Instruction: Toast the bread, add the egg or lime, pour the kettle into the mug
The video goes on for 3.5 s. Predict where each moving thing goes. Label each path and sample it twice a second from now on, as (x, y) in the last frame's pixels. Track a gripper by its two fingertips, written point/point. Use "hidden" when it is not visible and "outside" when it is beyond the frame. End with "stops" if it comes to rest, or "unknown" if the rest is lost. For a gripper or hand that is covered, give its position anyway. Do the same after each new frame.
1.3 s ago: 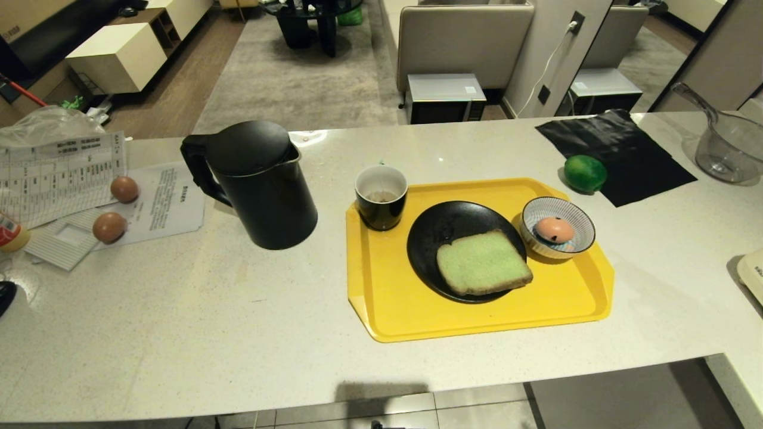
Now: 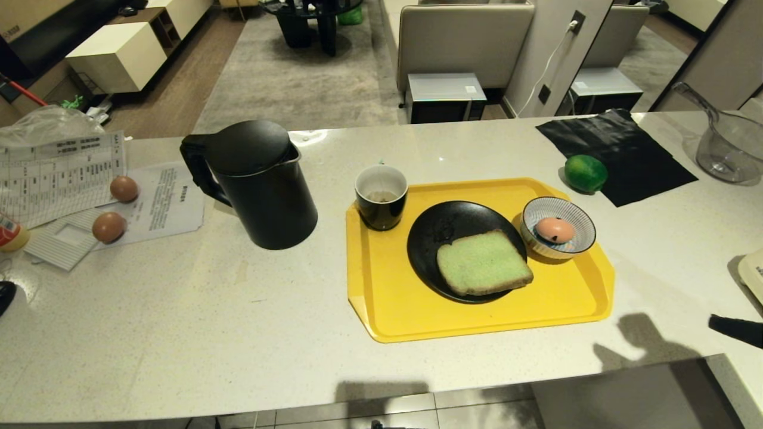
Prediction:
robot's right gripper: (713, 325)/(714, 325) (605, 327)/(605, 327) (591, 359)/(591, 359) (572, 348)/(573, 348) (582, 283)/(583, 284) (628, 274)/(629, 274) (680, 288)/(681, 288) (687, 284)/(688, 284)

